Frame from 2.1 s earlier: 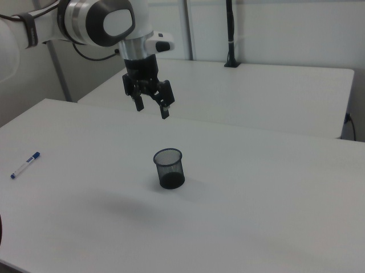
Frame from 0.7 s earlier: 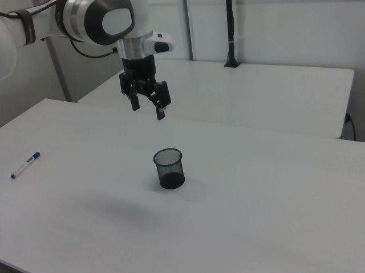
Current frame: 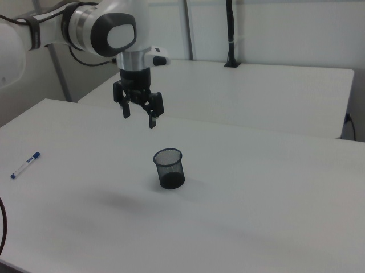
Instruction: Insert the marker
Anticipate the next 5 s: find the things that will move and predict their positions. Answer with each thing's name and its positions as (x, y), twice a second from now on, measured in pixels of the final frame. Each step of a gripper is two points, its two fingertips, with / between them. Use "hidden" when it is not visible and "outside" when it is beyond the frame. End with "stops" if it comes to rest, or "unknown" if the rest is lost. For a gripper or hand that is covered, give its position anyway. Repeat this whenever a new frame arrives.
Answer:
blue and white marker: (26, 165) (26, 165) (26, 165) (26, 165) (26, 165) (26, 165) (26, 165) (29, 165) (37, 167) (45, 169) (47, 170)
gripper: (153, 126)/(129, 117) (101, 116)/(78, 111) (58, 132)/(38, 127) (40, 148)/(23, 142) (39, 161)/(22, 155) (38, 166)/(22, 162) (33, 164)/(27, 163) (33, 164)/(29, 162) (39, 151)/(36, 150) (48, 156)/(41, 155) (64, 160)/(57, 158)

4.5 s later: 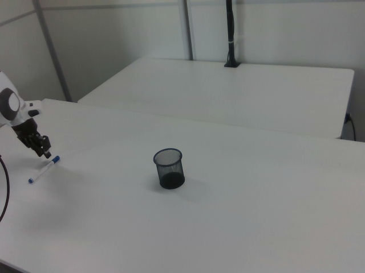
blue and white marker: (44, 169) (47, 170) (49, 170) (50, 171) (51, 172) (52, 172) (59, 165) (73, 153) (86, 140) (109, 124) (135, 118)
gripper: (48, 156)/(41, 154) (64, 160)/(57, 158) (67, 160)/(61, 158) (61, 152)/(54, 149) (65, 164)/(58, 160) (65, 167)/(62, 166) (65, 167)/(62, 166) (69, 149)/(67, 147) (96, 136)/(94, 135) (121, 115)/(119, 114) (150, 106)/(147, 104)

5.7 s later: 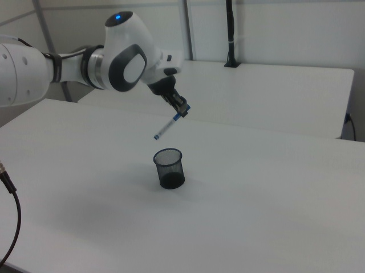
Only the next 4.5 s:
blue and white marker: (172, 122) (174, 131) (177, 139) (178, 148) (174, 157) (171, 163) stops
gripper: (185, 114)/(182, 112) (189, 125)/(186, 123) (192, 134)/(188, 132) (190, 137)/(187, 134) (188, 140)/(185, 138) (187, 142)/(174, 133) (164, 137)/(148, 124) (138, 125)/(120, 114) (139, 118)/(117, 109) (152, 115)/(128, 106)

